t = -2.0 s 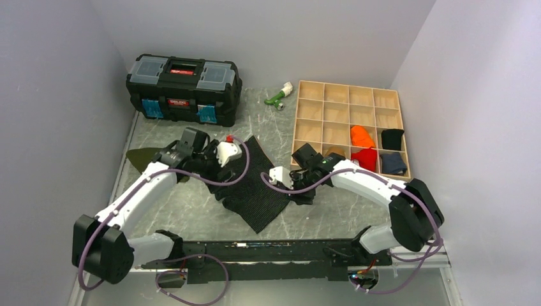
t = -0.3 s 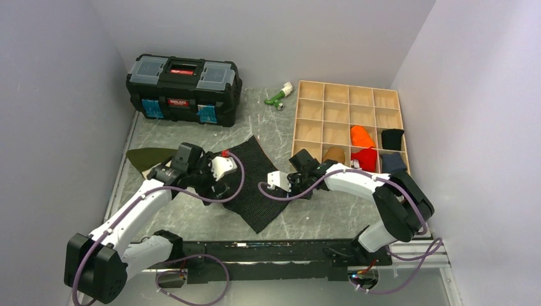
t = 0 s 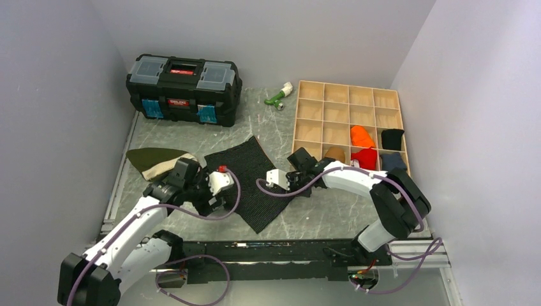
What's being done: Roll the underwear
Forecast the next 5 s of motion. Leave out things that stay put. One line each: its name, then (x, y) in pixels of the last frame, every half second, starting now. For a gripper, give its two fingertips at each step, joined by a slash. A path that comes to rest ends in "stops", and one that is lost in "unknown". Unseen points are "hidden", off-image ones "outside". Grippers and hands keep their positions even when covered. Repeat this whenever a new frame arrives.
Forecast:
black underwear: (249, 181) (249, 181) (249, 181) (249, 181) (249, 181) (251, 182) (255, 184) (252, 179) (250, 174) (248, 171) (247, 168)
robot's left gripper: (209, 187)/(217, 208) (236, 205)/(235, 223) (261, 226)/(255, 238) (261, 228)/(255, 239) (260, 228)/(257, 235) (257, 232)/(257, 232) (249, 233)/(249, 233) (242, 217)/(242, 217) (227, 193)/(227, 193) (217, 163)/(217, 163) (218, 158)/(218, 158)
robot's right gripper: (296, 195)/(296, 193) (294, 195)/(294, 194) (294, 195)/(294, 194) (294, 195)/(294, 194) (294, 195)/(294, 194) (295, 199)/(295, 199) (296, 203)/(296, 202) (287, 187)/(287, 187) (275, 163)/(275, 162) (271, 148)/(271, 148) (270, 146)/(270, 146)

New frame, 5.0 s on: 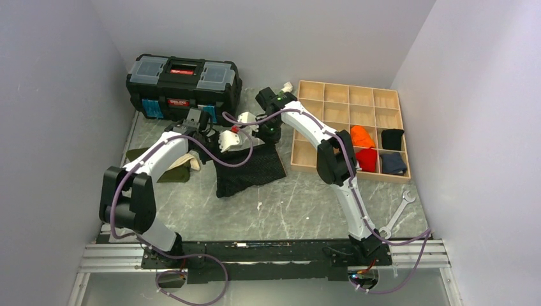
robot's left gripper: (218, 158)/(218, 158) (218, 157)/(218, 157) (219, 153)/(219, 154) (219, 148)/(220, 149) (217, 144)/(219, 150) (207, 135)/(216, 147) (207, 142)/(219, 160) (214, 174)/(220, 193) (218, 169)/(224, 185) (222, 175)/(225, 181) (221, 182)/(221, 182)
robot's right gripper: (270, 146)/(270, 145) (269, 146)/(269, 144) (270, 146)/(270, 142) (271, 146)/(273, 141) (274, 141)/(277, 133) (274, 145)/(277, 137) (272, 157)/(274, 151) (269, 173)/(270, 166) (269, 176)/(271, 170) stops

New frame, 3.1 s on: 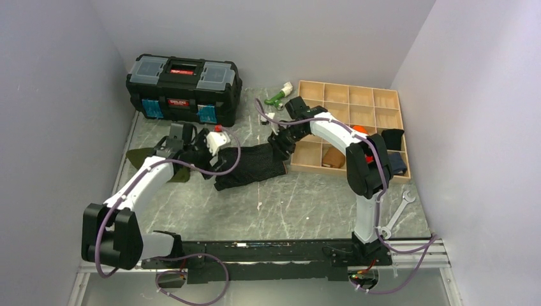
black underwear: (249, 166) (249, 167) (249, 168) (249, 170) (249, 171) (249, 172) (249, 173) (249, 175) stops
robot's left gripper: (210, 151)/(221, 170) (213, 174)/(220, 192) (221, 169)/(226, 182) (222, 177)/(224, 181) (219, 184)/(219, 184) (215, 190)/(215, 190) (213, 178)/(217, 192) (217, 157)/(224, 164) stops
robot's right gripper: (272, 163)/(275, 156) (269, 174)/(270, 167) (270, 177)/(271, 171) (271, 177)/(272, 172) (272, 178)/(273, 172) (272, 178)/(274, 172) (274, 176)/(275, 170) (268, 173)/(269, 168) (268, 178)/(269, 173) stops

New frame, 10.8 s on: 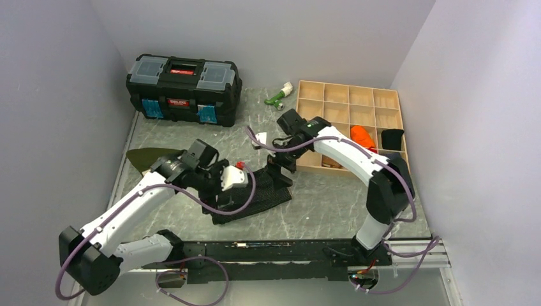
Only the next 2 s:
black underwear: (249, 194) (247, 191) (245, 189) (243, 187) (241, 184)
robot's left gripper: (220, 185)/(223, 210) (208, 154)/(222, 173) (194, 143)/(213, 158) (179, 144)/(201, 158) (165, 150)/(189, 162)
robot's right gripper: (274, 189)/(276, 169) (281, 166)/(291, 143) (272, 167)/(281, 147) (269, 177)/(276, 157) (255, 165)/(260, 143)

